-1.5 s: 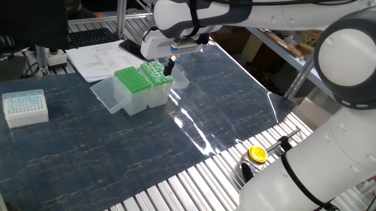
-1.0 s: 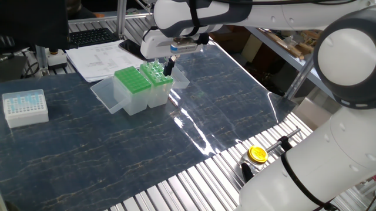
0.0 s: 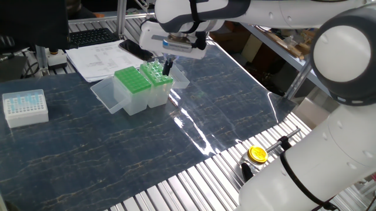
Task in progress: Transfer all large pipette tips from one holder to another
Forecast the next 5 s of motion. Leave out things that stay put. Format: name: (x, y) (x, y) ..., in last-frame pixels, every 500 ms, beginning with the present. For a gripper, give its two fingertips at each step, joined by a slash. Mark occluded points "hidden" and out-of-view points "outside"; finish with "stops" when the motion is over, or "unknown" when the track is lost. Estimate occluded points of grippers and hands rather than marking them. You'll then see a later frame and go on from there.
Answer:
gripper: (165, 75)/(165, 75) (161, 72)/(161, 72) (160, 71)/(160, 71) (159, 67)/(159, 67) (159, 66)/(159, 66) (159, 66)/(159, 66) (159, 66)/(159, 66) (158, 67)/(158, 67) (157, 69)/(157, 69) (157, 71)/(157, 71) (157, 72)/(157, 72)

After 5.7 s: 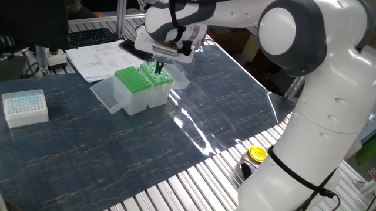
gripper: (157, 74)/(157, 74) (157, 74)/(157, 74) (157, 74)/(157, 74) (167, 77)/(146, 72) (166, 81)/(145, 75) stops

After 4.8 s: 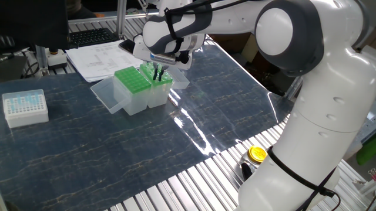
large clear pipette tip: (155, 91) (155, 91) (157, 90) (159, 85) (159, 80) (160, 72) (160, 64) (158, 60) (154, 60) (145, 60) (140, 62)
gripper: (167, 83)/(146, 78) (157, 80)/(156, 80) (161, 77)/(159, 76) (162, 74)/(160, 74) (162, 68)/(160, 68) (162, 60)/(160, 59) (164, 49)/(162, 49) (163, 44)/(161, 44) (158, 44)/(157, 44) (151, 45)/(149, 44) (145, 47)/(143, 46)

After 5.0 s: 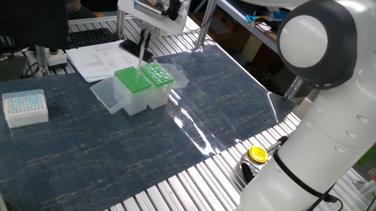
large clear pipette tip: (140, 62) (139, 64) (139, 66) (139, 67) (139, 67) (137, 70) (137, 74) (137, 79) (136, 83) (135, 93) (134, 98)
gripper: (145, 47)/(143, 46) (142, 53)/(140, 53) (142, 54)/(140, 53) (143, 54)/(141, 53) (143, 54)/(141, 54) (141, 56)/(139, 55) (139, 59)/(137, 58) (140, 65)/(138, 64) (140, 69)/(138, 68) stops

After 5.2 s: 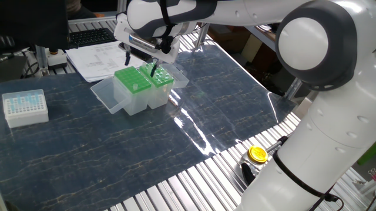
gripper: (140, 71)/(138, 70) (151, 76)/(129, 66) (153, 75)/(131, 66) (154, 75)/(132, 66) (156, 75)/(135, 67) (159, 74)/(138, 67) (161, 74)/(140, 67) (161, 75)/(140, 68) (161, 75)/(140, 68) (161, 75)/(140, 68) (154, 73)/(147, 71)

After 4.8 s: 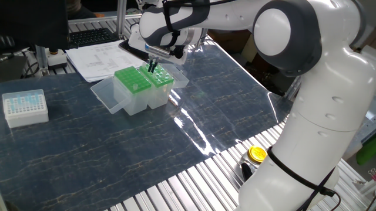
gripper: (161, 75)/(140, 68) (151, 72)/(150, 72) (151, 73)/(151, 73) (153, 73)/(153, 73) (153, 73)/(153, 73) (153, 73)/(153, 73) (153, 73)/(153, 73) (164, 77)/(143, 70) (163, 79)/(143, 71) stops

